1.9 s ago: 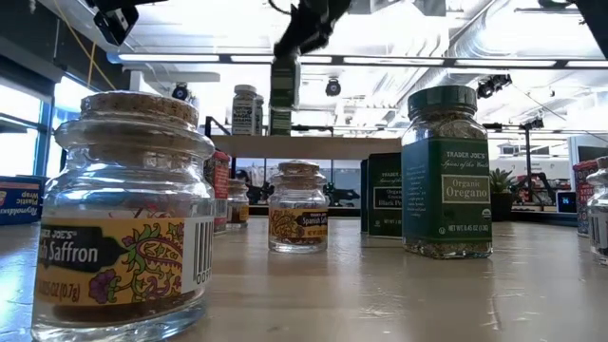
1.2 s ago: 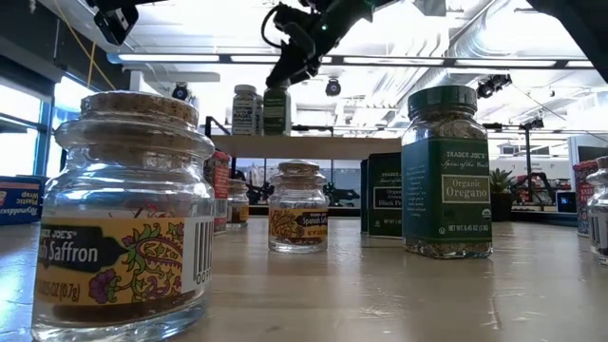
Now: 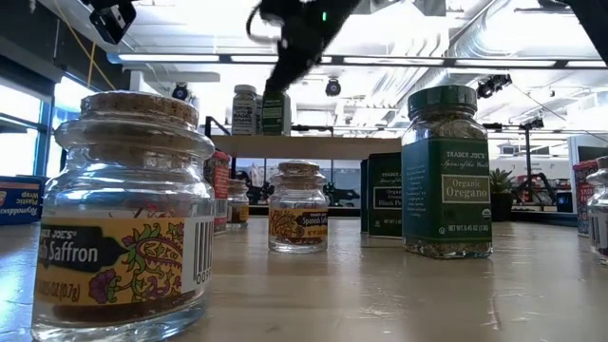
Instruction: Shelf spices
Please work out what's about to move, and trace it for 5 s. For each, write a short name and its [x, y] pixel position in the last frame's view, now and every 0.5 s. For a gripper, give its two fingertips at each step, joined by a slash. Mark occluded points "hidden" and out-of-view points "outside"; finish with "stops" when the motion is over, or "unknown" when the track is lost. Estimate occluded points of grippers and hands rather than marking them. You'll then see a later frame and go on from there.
robot's right gripper: [267, 96]/[268, 97] [279, 130]/[280, 130] [285, 115]/[286, 115] [266, 111]/[267, 112] [268, 113]/[269, 113] [278, 56]/[279, 56] [315, 84]/[315, 84] [298, 125]/[298, 125] [288, 117]/[289, 118] [295, 86]/[295, 86] [277, 111]/[278, 111]

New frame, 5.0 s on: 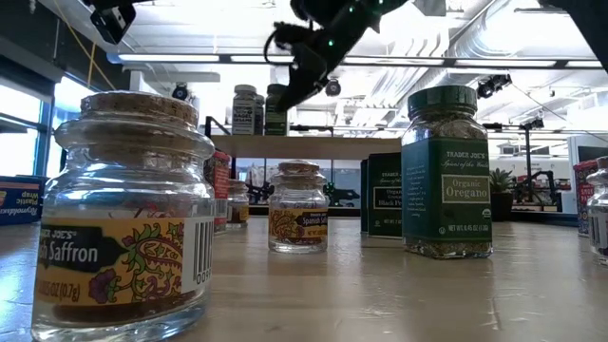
green oregano jar: [447, 173] [447, 173] [447, 173] [447, 173] [447, 173] [447, 173] [447, 173] [447, 173] [452, 173] [415, 155] [349, 125]
robot's left gripper: outside outside outside outside outside outside outside [160, 9]/[160, 9] [160, 9]/[160, 9] [161, 8]/[161, 8] [166, 4]/[166, 4]
robot's right gripper: [277, 111]/[278, 111] [277, 117]/[278, 117] [276, 124]/[277, 124] [277, 123]/[278, 123] [282, 92]/[282, 92] [340, 15]/[340, 15] outside [478, 68]/[423, 95] [473, 135]/[426, 144] [408, 65]/[393, 83] [288, 31]/[295, 42]

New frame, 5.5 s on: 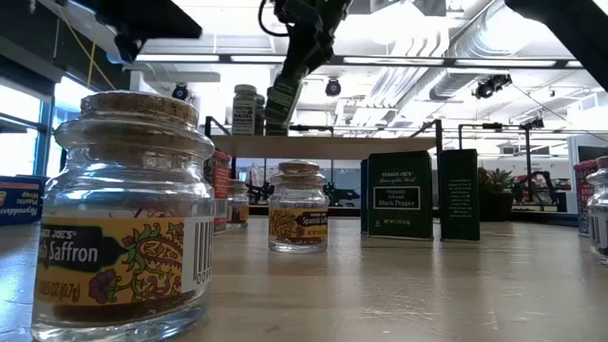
green oregano jar: [284, 95] [280, 99] [276, 103] [272, 105] [273, 105] [276, 114] [269, 123] [268, 123] [269, 123] [275, 123] [294, 125]
robot's left gripper: [201, 33]/[201, 33] [225, 68]/[225, 68] [244, 92]/[244, 92] [249, 109]/[249, 109] [249, 110]/[249, 110] [250, 109]/[250, 109] [249, 111]/[249, 111] [224, 138]/[224, 138] [224, 132]/[224, 132] [236, 120]/[236, 120] [241, 115]/[241, 115]
robot's right gripper: [286, 78]/[292, 84] [280, 88]/[286, 93] [275, 89]/[281, 93] [275, 90]/[282, 93] [274, 80]/[281, 82] [274, 75]/[280, 78] [281, 54]/[283, 59] [285, 99]/[285, 100] [276, 114]/[277, 111] [283, 117]/[284, 116] [307, 127]/[311, 125]

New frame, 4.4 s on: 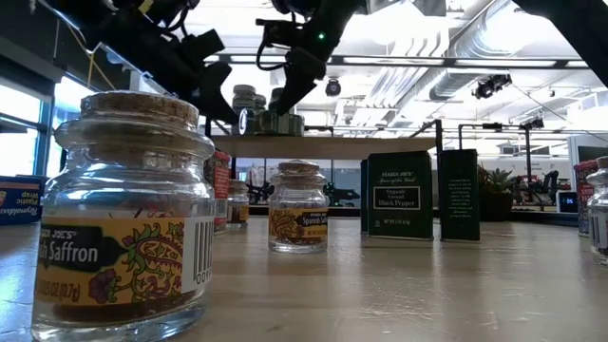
green oregano jar: [272, 123] [288, 124] [316, 127] [316, 127] [316, 127] [317, 127] [319, 125] [320, 52] [314, 14] [310, 24] [308, 23]
robot's left gripper: [236, 121]/[236, 121] [240, 114]/[240, 114] [242, 115]/[242, 115] [243, 114]/[243, 114] [248, 114]/[248, 114] [249, 113]/[249, 113] [250, 110]/[250, 110] [250, 51]/[250, 51] outside outside outside
robot's right gripper: [280, 116]/[281, 115] [300, 124]/[303, 123] [332, 116]/[334, 113] [332, 104]/[324, 101] [326, 114]/[319, 115] [326, 131]/[318, 132] [328, 134]/[323, 136] [331, 71]/[324, 81] outside/[325, 15] [328, 16]/[308, 47] [326, 8]/[304, 38]

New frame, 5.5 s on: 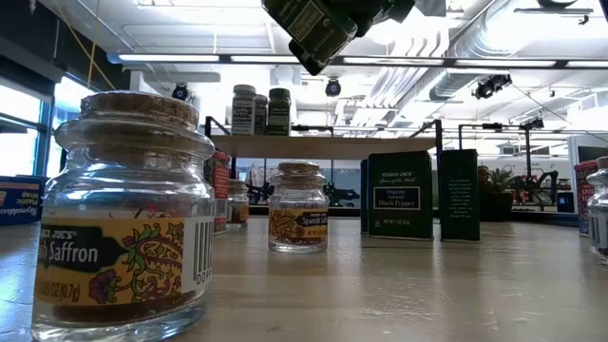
green oregano jar: [304, 16] [291, 35] [277, 53] [274, 73] [273, 94] [273, 106] stops
robot's left gripper: outside outside [280, 18]/[276, 12] [287, 81]/[285, 77] [281, 89]/[279, 86] [277, 91]/[276, 88] [277, 91]/[276, 88] [278, 90]/[277, 86] [274, 58]/[273, 54] [246, 15]/[243, 8] [195, 48]/[194, 38]
robot's right gripper: [324, 3]/[301, 33] [332, 8]/[307, 49] [369, 32]/[363, 53] [403, 11]/[399, 32] [401, 15]/[396, 36] [400, 14]/[395, 35] [396, 11]/[392, 32] [396, 10]/[392, 32] [397, 8]/[392, 29] [428, 18]/[417, 49] [401, 119]/[403, 128]

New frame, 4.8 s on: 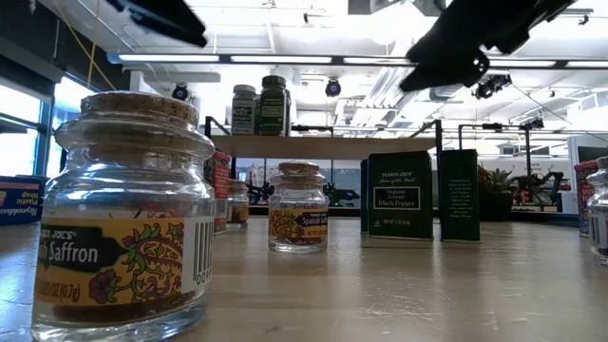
green black pepper tin: [400, 196] [400, 196] [375, 167] [339, 123] [317, 106] [312, 120] [309, 130] stops
robot's left gripper: [208, 42]/[206, 32] [190, 39]/[189, 29] [190, 39]/[189, 29] [198, 39]/[199, 34] [203, 31]/[205, 26] [202, 29]/[202, 21] [204, 32]/[203, 23] [204, 32]/[203, 22] [198, 40]/[199, 31] [196, 42]/[200, 35] [199, 38]/[203, 29]
robot's right gripper: [407, 64]/[400, 90] [402, 178]/[410, 174] [371, 136]/[374, 139] [327, 46]/[329, 49] [317, 112]/[317, 114] [310, 123]/[310, 126] [308, 122]/[307, 124] [319, 90]/[317, 94] [371, 23]/[360, 37] [405, 73]/[399, 90] [381, 139]/[378, 145]

